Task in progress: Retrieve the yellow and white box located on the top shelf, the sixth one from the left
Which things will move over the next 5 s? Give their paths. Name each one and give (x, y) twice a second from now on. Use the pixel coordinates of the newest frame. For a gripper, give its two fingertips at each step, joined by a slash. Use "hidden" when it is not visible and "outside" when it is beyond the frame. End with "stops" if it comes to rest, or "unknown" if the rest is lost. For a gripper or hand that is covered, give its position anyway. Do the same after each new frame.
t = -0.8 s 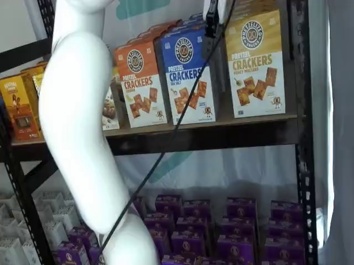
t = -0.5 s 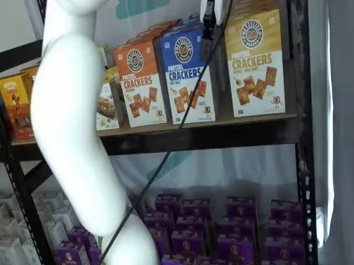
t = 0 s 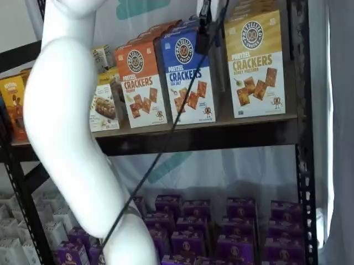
gripper: (202, 50)/(210, 32) (215, 36)/(222, 8) (228, 33)/(232, 5) (230, 36)/(233, 10) (234, 38)/(237, 13) (236, 41)/(238, 18) (236, 41)/(238, 23) (237, 41)/(239, 27) (239, 40)/(241, 26) stops

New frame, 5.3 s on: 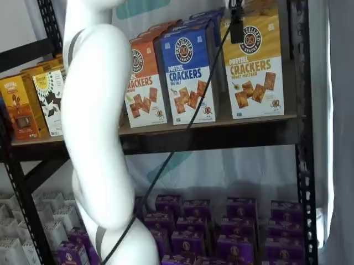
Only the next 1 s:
yellow and white pretzel crackers box: (253, 68) (251, 65) (242, 67)
gripper: (238, 39)/(239, 28) (234, 36)/(236, 25) (224, 39)/(226, 29)

